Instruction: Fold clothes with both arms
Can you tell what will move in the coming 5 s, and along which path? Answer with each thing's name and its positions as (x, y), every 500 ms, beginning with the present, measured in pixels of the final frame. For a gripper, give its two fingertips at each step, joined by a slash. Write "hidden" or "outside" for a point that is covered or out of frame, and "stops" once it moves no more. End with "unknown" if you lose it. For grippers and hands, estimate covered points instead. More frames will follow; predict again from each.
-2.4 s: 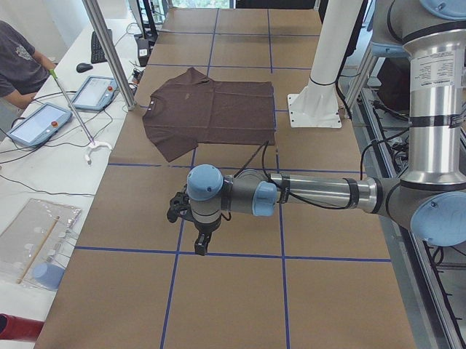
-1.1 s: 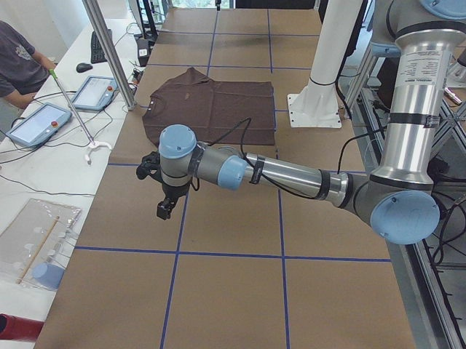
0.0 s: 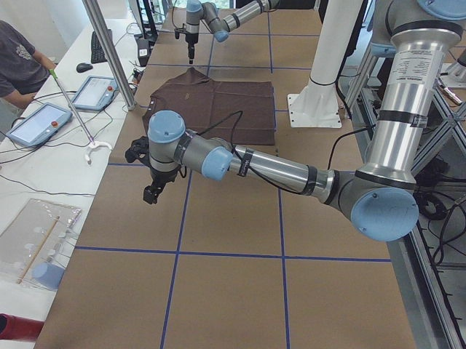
robot's left gripper: (154, 202)/(171, 182) (152, 198)/(169, 179) (154, 196)/(171, 176) (154, 196)/(171, 177) (155, 196)/(172, 176) (155, 196)/(172, 176) (155, 195)/(172, 175) (152, 187)/(168, 168) (166, 160)/(176, 142) (176, 123)/(184, 104) (181, 118)/(187, 99)
robot's right gripper: (192, 60)/(191, 54) (194, 71)/(193, 64) (194, 72)/(194, 65) (194, 71)/(194, 69) (191, 70)/(191, 70) (187, 77)/(187, 77) (184, 89)/(184, 89) (183, 89)/(184, 85) (185, 72)/(188, 65) (185, 53)/(189, 48) (191, 44)/(195, 39)

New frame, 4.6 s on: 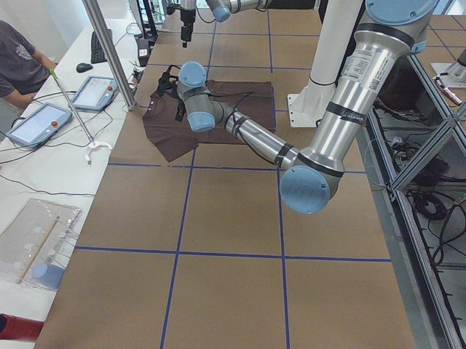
robot's left gripper: (179, 118)/(186, 99) (183, 121)/(189, 103) (183, 137)/(186, 121) (174, 154)/(176, 138) (174, 161)/(176, 147) (171, 162)/(172, 149) (170, 164)/(172, 151) (169, 165)/(171, 154) (169, 163)/(170, 157) (169, 159)/(169, 158) (168, 141)/(168, 141)
robot's right gripper: (185, 49)/(190, 44) (194, 43)/(198, 37) (202, 37)/(205, 32) (205, 38)/(208, 33) stops

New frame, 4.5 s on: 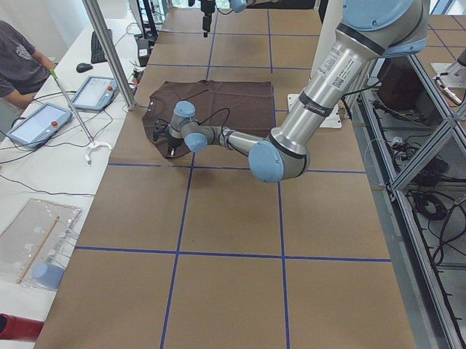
robot's left gripper: (169, 159)/(169, 158) (168, 141)/(168, 141) (174, 119)/(174, 118) (176, 118)/(176, 117) (178, 116)/(178, 106) (193, 116)/(193, 101) (208, 114)/(209, 99) (211, 111)/(212, 96) stops
robot's right gripper: (206, 38)/(209, 33) (207, 38)/(209, 33) (207, 38)/(210, 33) (208, 39)/(210, 34) (209, 39)/(211, 34) (222, 46)/(224, 40) (245, 66)/(246, 60) (266, 79)/(267, 73) (270, 83)/(271, 77) (270, 85)/(271, 78) (271, 85)/(271, 82)

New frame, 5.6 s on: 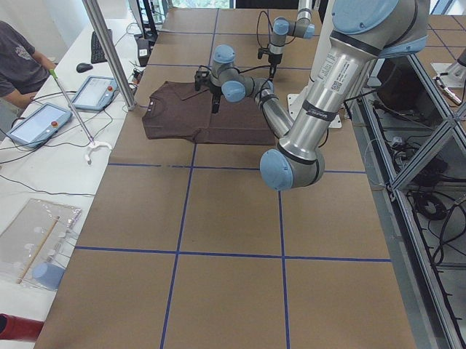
dark brown T-shirt: (208, 111) (208, 111) (208, 111) (208, 111) (208, 111) (208, 111) (208, 111) (208, 111) (208, 110) (212, 108) (221, 104)
robot's left gripper: (214, 113)/(215, 98) (216, 113)/(217, 98) (234, 118)/(231, 103) (262, 130)/(255, 116) (270, 141)/(263, 129) (274, 146)/(266, 134) (275, 146)/(268, 136) (274, 146)/(268, 138) (272, 141)/(272, 141) (273, 137)/(273, 137) (281, 121)/(281, 120)
robot's right gripper: (271, 83)/(271, 83) (270, 82)/(270, 82) (270, 78)/(270, 78) (271, 78)/(271, 78) (271, 77)/(271, 77) (270, 77)/(270, 77) (270, 77)/(270, 77) (268, 76)/(268, 76) (268, 75)/(268, 75) (270, 72)/(270, 72) (284, 66)/(284, 66)

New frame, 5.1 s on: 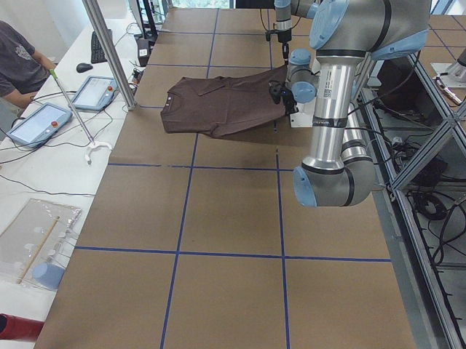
dark brown T-shirt: (222, 103) (233, 104) (234, 105) (228, 106) (221, 106) (218, 107) (214, 107) stops
robot's left gripper: (284, 118)/(284, 118) (305, 105)/(305, 105) (296, 103)/(296, 103) (264, 105)/(263, 104) (226, 116)/(226, 115) (197, 128)/(197, 128) (190, 129)/(190, 128) (188, 130)/(188, 129) (186, 131)/(186, 131) (185, 130)/(185, 130) (185, 132)/(184, 123)
robot's right gripper: (286, 66)/(286, 66) (291, 61)/(291, 61) (278, 59)/(278, 59) (249, 57)/(249, 57) (224, 58)/(224, 58) (211, 64)/(211, 64) (201, 66)/(201, 66) (198, 68)/(198, 68) (198, 69)/(198, 69) (196, 70)/(196, 70) (196, 71)/(201, 69)

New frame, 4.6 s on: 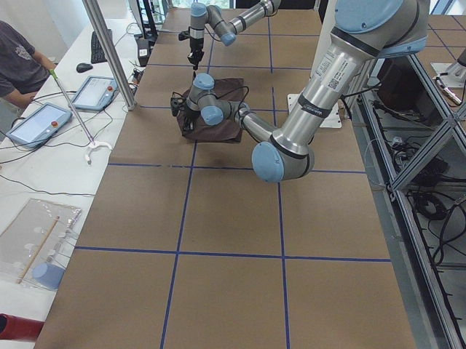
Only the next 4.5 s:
dark brown T-shirt: (212, 108) (212, 109) (212, 109) (212, 109) (212, 109) (212, 109) (214, 108) (223, 105) (237, 101) (250, 97)
robot's left gripper: (185, 130)/(185, 130) (186, 132)/(184, 120) (187, 127)/(185, 112) (188, 125)/(185, 110) (188, 126)/(185, 110) (188, 126)/(185, 110) (188, 126)/(186, 111) (188, 124)/(186, 108) (190, 121)/(188, 105) (205, 123)/(202, 108)
robot's right gripper: (196, 70)/(196, 70) (199, 71)/(205, 68) (228, 74)/(232, 69) (239, 80)/(242, 74) (242, 83)/(245, 77) (244, 83)/(245, 80) (245, 81)/(245, 81) (270, 79)/(270, 79) (301, 79)/(301, 79) (288, 75)/(288, 71)

